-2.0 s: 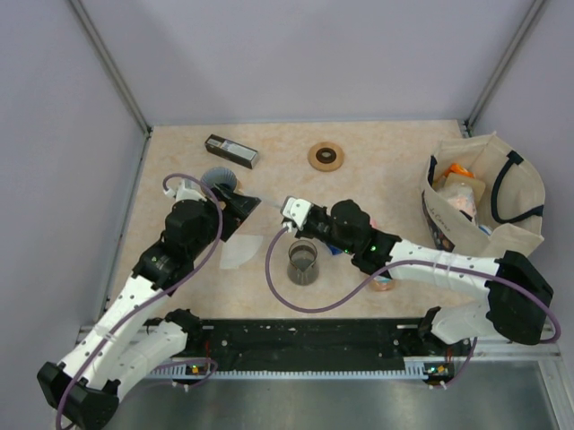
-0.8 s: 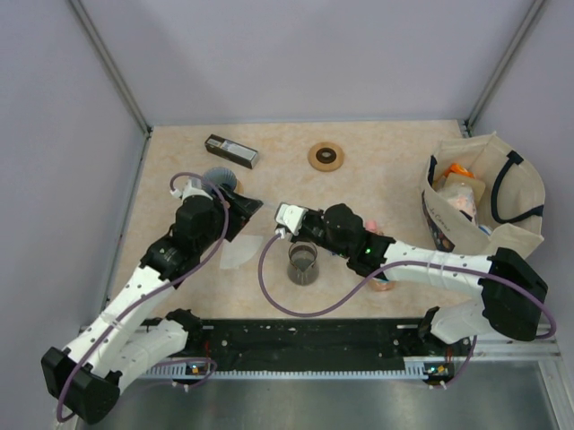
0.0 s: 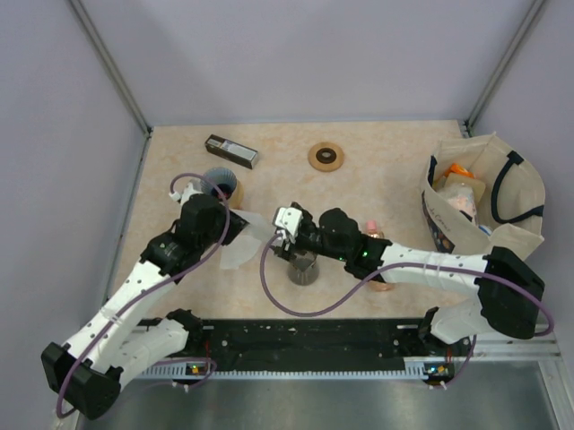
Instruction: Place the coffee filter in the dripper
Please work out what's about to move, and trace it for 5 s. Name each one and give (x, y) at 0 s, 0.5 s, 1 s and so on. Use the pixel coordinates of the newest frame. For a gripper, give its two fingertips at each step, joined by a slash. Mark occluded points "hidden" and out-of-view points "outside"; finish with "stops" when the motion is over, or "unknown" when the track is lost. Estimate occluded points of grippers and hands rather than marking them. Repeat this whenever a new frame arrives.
white paper coffee filter: (255, 227) (247, 240) (249, 237) (255, 230) (257, 229) (259, 234) (262, 241) (262, 241) (256, 230) (243, 203) (223, 175)
robot's left gripper: (247, 220)/(248, 219) (246, 231)/(246, 231) (249, 229)/(249, 229) (254, 229)/(254, 229) (251, 236)/(251, 236) (245, 243)/(247, 242) (244, 237)/(260, 234) (251, 230)/(261, 229) (251, 226)/(251, 226) (234, 203)/(234, 203) (200, 176)/(200, 176)
robot's right gripper: (268, 244)/(277, 218) (253, 237)/(268, 213) (261, 233)/(278, 215) (263, 226)/(273, 216) (268, 222)/(269, 221) (270, 228)/(271, 227) (269, 234)/(269, 233) (268, 232)/(268, 231) (261, 230)/(272, 214) (273, 178)/(303, 152) (295, 181)/(328, 163)

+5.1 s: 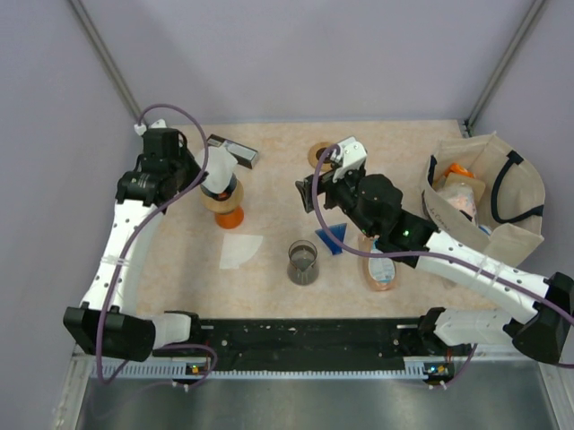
white paper coffee filter: (216, 168) (221, 173) (219, 178) stops
robot's left gripper: (203, 175)/(203, 175) (209, 180)/(210, 179) (193, 186)/(214, 174) (193, 160)/(216, 149) (218, 173)/(223, 171) (219, 181)/(220, 181) (218, 189)/(219, 189) (221, 194)/(221, 194) stops

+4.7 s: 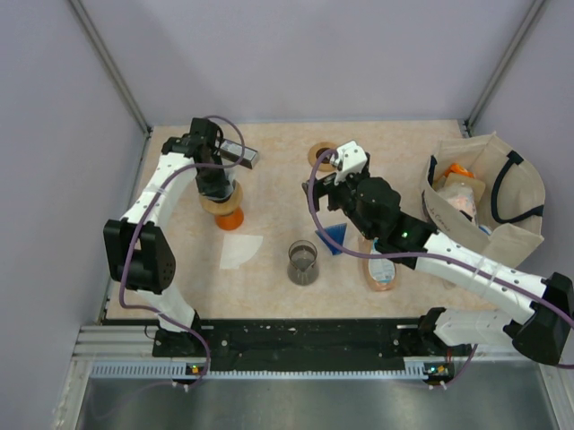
robot's left gripper: (222, 196)/(222, 196) (222, 195)/(224, 194) (221, 191)/(222, 191) (220, 186)/(221, 186) (189, 170)/(222, 160) (177, 212)/(208, 200) (199, 247)/(226, 234) (205, 261)/(231, 247) stops
robot's right gripper: (305, 182)/(338, 166) (305, 183)/(338, 167) (305, 183)/(338, 167) (305, 183)/(338, 167) (312, 180)/(347, 165) (330, 184)/(364, 180) (329, 208)/(362, 202) (333, 218)/(365, 215) (336, 191)/(368, 192) (327, 155)/(350, 156) (328, 149)/(343, 153)

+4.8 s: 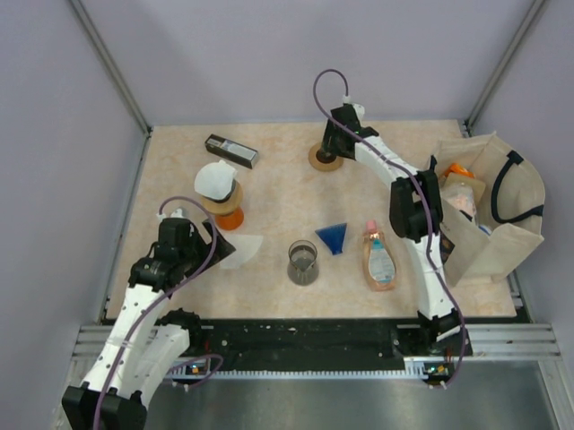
wooden ring holder: (326, 156) (326, 156) (326, 157) (326, 158) (327, 160) (329, 168) (331, 174) (324, 163) (309, 161) (299, 162) (297, 165)
robot's left gripper: (208, 265)/(233, 249) (205, 260)/(230, 244) (202, 260)/(228, 244) (201, 259)/(228, 244) (198, 259)/(225, 243) (197, 258)/(224, 243) (197, 258)/(224, 243) (210, 251)/(235, 238) (257, 195)/(275, 188) (284, 173)/(296, 168) (290, 167)/(292, 167)
robot's right gripper: (326, 150)/(344, 154) (330, 154)/(341, 157) (333, 154)/(336, 155) (333, 155)/(334, 155) (333, 155)/(334, 155) (333, 156)/(334, 156) (337, 168)/(337, 168) (332, 161)/(332, 161) (317, 152)/(317, 152) (305, 155)/(305, 154) (298, 159)/(312, 154)

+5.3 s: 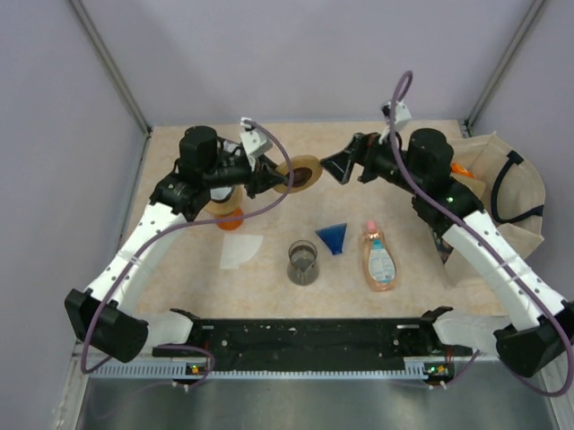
wooden ring holder: (298, 174) (288, 185) (290, 187) (292, 181) (297, 180) (315, 214) (310, 240) (309, 247) (307, 249) stops
robot's left gripper: (286, 174)/(287, 177) (277, 182)/(277, 187) (281, 185)/(280, 189) (282, 177)/(281, 181) (282, 169)/(281, 206) (262, 166)/(288, 188) (264, 218)/(285, 224) (269, 241)/(291, 242) (274, 247)/(297, 247) (275, 248)/(298, 248) (266, 248)/(290, 247)
robot's right gripper: (322, 160)/(347, 153) (321, 178)/(340, 179) (300, 183)/(312, 193) (296, 180)/(299, 186) (300, 173)/(300, 174) (326, 212)/(327, 213) (320, 237)/(320, 237) (316, 242)/(317, 243) (314, 245)/(315, 246) (314, 248)/(321, 253) (314, 247)/(329, 254)

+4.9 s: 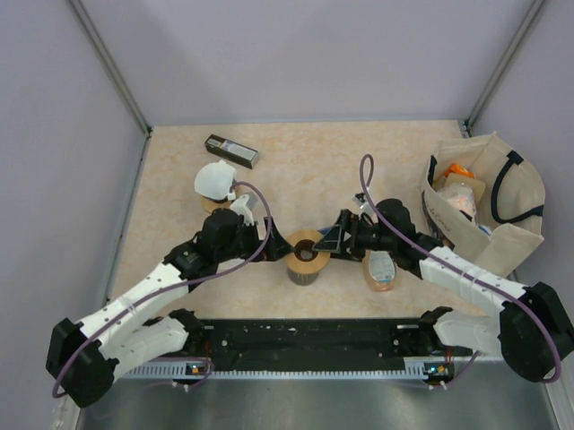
white paper coffee filter: (215, 180) (215, 180) (215, 180) (215, 180) (215, 180) (215, 180) (215, 180) (220, 177) (224, 173) (229, 170) (230, 170)
white paper coffee filter: (239, 251) (239, 251) (239, 251) (239, 251) (239, 251) (239, 251) (239, 251) (245, 246) (250, 242) (256, 237) (256, 236)
dripper on orange carafe: (223, 197) (223, 197) (223, 197) (223, 197) (223, 197) (223, 197) (223, 197) (227, 194) (231, 192) (235, 189) (236, 188)
robot's left gripper: (268, 248)/(293, 248) (242, 248)/(268, 245) (215, 254)/(242, 243) (204, 258)/(231, 242) (203, 265)/(227, 246) (204, 265)/(229, 247) (211, 267)/(235, 250) (221, 261)/(245, 245) (232, 255)/(254, 239) (243, 253)/(264, 238) (250, 253)/(270, 238)
robot's right gripper: (313, 247)/(327, 254) (320, 233)/(340, 235) (334, 222)/(359, 224) (337, 207)/(363, 207) (325, 202)/(350, 203) (305, 194)/(329, 195) (288, 187)/(313, 186) (288, 185)/(313, 184) (288, 189)/(312, 187) (281, 186)/(305, 184) (271, 199)/(294, 196)

